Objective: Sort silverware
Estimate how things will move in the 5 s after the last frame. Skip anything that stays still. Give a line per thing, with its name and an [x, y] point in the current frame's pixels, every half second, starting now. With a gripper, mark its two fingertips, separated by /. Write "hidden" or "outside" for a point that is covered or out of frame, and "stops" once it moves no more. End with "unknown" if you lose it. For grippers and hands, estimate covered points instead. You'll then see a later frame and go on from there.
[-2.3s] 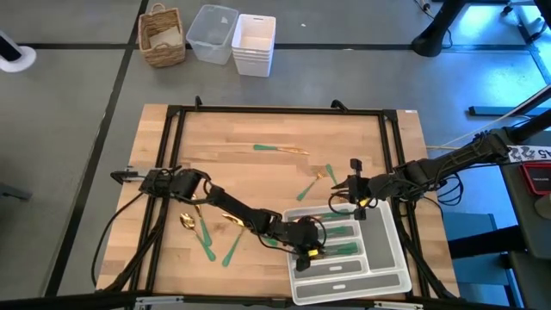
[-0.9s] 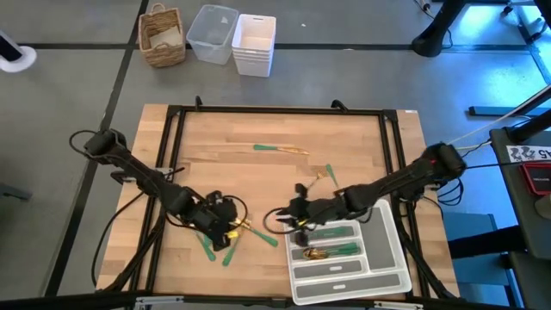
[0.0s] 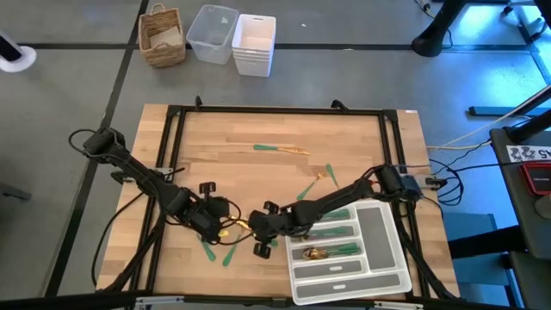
robot's left gripper: [223, 209]/[224, 214] [207, 205]/[208, 210] [202, 202]/[203, 207] stops
robot's right gripper: [251, 235]/[253, 231] [250, 231]/[252, 227] [248, 235]/[249, 229] [251, 230]/[254, 223] [251, 231]/[253, 224] [251, 233]/[253, 227] [256, 233]/[258, 227] [258, 227]/[260, 220] [254, 229]/[256, 223] stops

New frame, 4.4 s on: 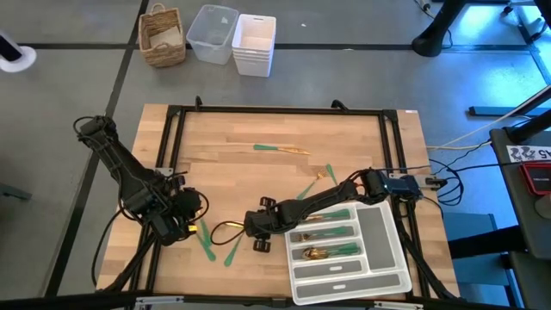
robot's left gripper: [202, 202]/[203, 207] [202, 203]/[203, 207] [203, 203]/[205, 208] [215, 215]/[216, 220] [220, 222]/[221, 226] [225, 226]/[226, 231] [227, 224]/[228, 229] [253, 229]/[253, 234] [258, 226]/[258, 234] [257, 224]/[257, 232] [251, 224]/[251, 226]
robot's right gripper: [256, 229]/[257, 223] [257, 227]/[258, 223] [257, 228]/[257, 228] [253, 228]/[253, 228] [255, 224]/[255, 224] [271, 221]/[271, 221] [278, 209]/[278, 209] [294, 180]/[294, 180] [324, 169]/[324, 169] [349, 167]/[349, 167] [336, 188]/[336, 187]

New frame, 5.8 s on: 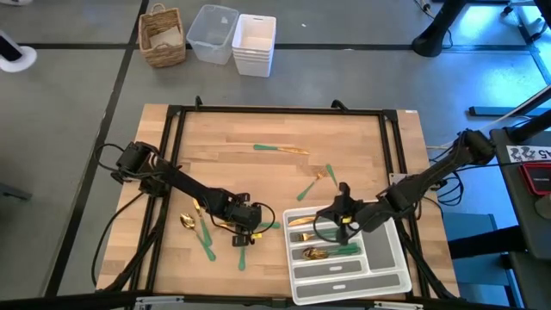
green-handled gold knife: [250, 226] [250, 225] [249, 224] [249, 223] [251, 222] [266, 217] [291, 208] [313, 216] [317, 218] stops
robot's left gripper: [250, 225]/[250, 226] [252, 224]/[252, 225] [253, 224]/[253, 225] [252, 222]/[252, 224] [252, 221]/[252, 222] [268, 217]/[268, 219] [293, 208]/[293, 210] [321, 212]/[322, 214] [321, 214]/[321, 217] [317, 208]/[317, 213] [279, 180]/[279, 186]
robot's right gripper: [317, 213]/[317, 213] [313, 219]/[313, 219] [313, 219]/[313, 219] [314, 221]/[314, 221] [314, 222]/[314, 222] [314, 222]/[314, 222] [320, 213]/[320, 213] [333, 198]/[333, 198] [334, 199]/[334, 199] [333, 190]/[333, 190] [324, 179]/[327, 178]

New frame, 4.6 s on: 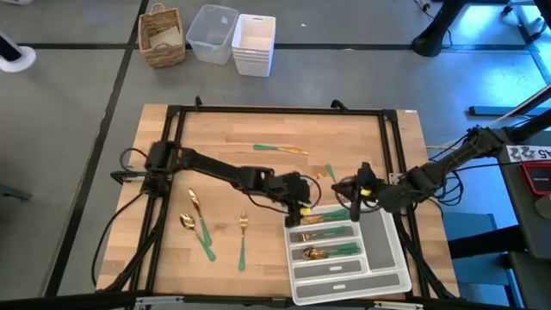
robot's left gripper: [311, 203]/[311, 208] [272, 176]/[272, 182] [267, 171]/[266, 176] [268, 170]/[267, 176] [268, 171]/[268, 176] [268, 176]/[268, 181] stops
robot's right gripper: [332, 186]/[332, 186] [323, 177]/[326, 177] [318, 178]/[323, 178] [314, 182]/[319, 183] [314, 180]/[319, 181] [315, 180]/[317, 180] [315, 180]/[317, 180] [316, 175]/[318, 175] [323, 169]/[325, 168] [330, 163]/[333, 162] [314, 160]/[317, 159]

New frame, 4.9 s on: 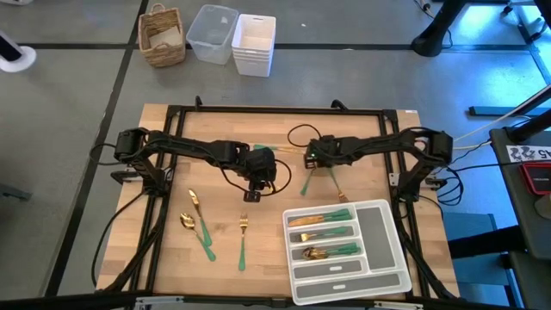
small green-handled gold fork: [309, 179] [303, 179] [303, 179] [303, 179] [304, 179] [307, 178] [309, 177] [311, 176] [313, 176] [317, 191] [318, 222]
robot's left gripper: [269, 180]/[268, 185] [268, 180]/[267, 185] [268, 180]/[268, 185] [268, 180]/[268, 185] [268, 180]/[268, 185] [268, 180]/[267, 185] [268, 180]/[268, 185] [268, 180]/[267, 185] [255, 182]/[254, 187] [237, 187]/[237, 192] [241, 194]/[241, 199]
robot's right gripper: [321, 160]/[324, 159] [309, 157]/[311, 157] [302, 165]/[304, 164] [301, 168]/[303, 167] [300, 169]/[305, 168] [302, 173]/[307, 171] [309, 173]/[310, 173] [306, 171]/[306, 171] [307, 167]/[307, 167] [306, 186]/[306, 185] [314, 222]/[314, 222]

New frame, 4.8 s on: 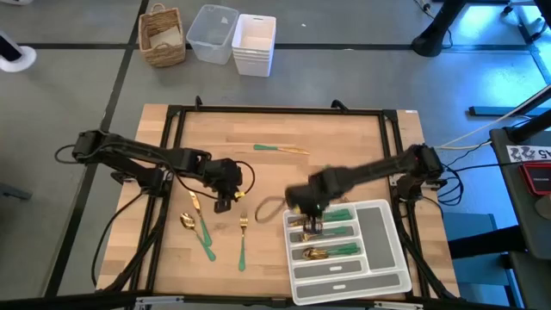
large green-handled gold fork: [243, 242] [243, 242] [243, 242] [243, 242] [243, 242] [243, 242] [243, 242] [243, 242] [255, 239] [269, 236] [301, 228]
small green-handled gold fork: [317, 215] [320, 234] stops
robot's left gripper: [239, 192]/[239, 197] [244, 201]/[244, 206] [246, 216]/[246, 221] [251, 228]/[249, 234] [250, 237]/[246, 242] [248, 240]/[243, 243] [249, 235]/[243, 237] [246, 234]/[242, 235] [248, 234]/[248, 234] [270, 235]/[270, 235] [307, 230]/[307, 231]
robot's right gripper: [309, 212]/[309, 212] [314, 234]/[314, 234] [318, 235]/[318, 235] [318, 237]/[318, 234] [320, 240]/[320, 234] [319, 237]/[319, 229] [321, 234]/[319, 226] [326, 221]/[325, 213] [332, 205]/[331, 196] [338, 184]/[338, 176] [348, 169]/[349, 160]

